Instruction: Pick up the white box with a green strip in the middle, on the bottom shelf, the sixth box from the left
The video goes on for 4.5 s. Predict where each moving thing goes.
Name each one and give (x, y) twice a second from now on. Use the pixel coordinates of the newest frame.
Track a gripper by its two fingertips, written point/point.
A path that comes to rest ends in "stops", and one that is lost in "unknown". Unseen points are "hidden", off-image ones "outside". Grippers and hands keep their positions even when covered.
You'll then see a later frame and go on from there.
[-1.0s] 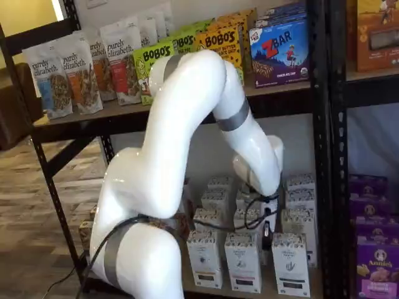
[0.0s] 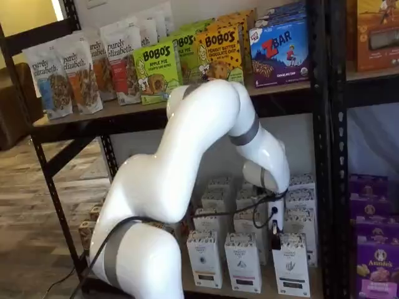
white box with green strip: (291, 265) (291, 265) (291, 265) (291, 265) (291, 265) (291, 264) (289, 263) (282, 263) (273, 263) (269, 261)
gripper: (276, 246)/(277, 226) (282, 251)/(282, 232) (284, 255)/(284, 237) (284, 257)/(284, 239) (284, 256)/(284, 242) (284, 254)/(285, 242) (283, 252)/(284, 243) (276, 253)/(276, 244) (266, 253)/(266, 243) (256, 251)/(257, 240)

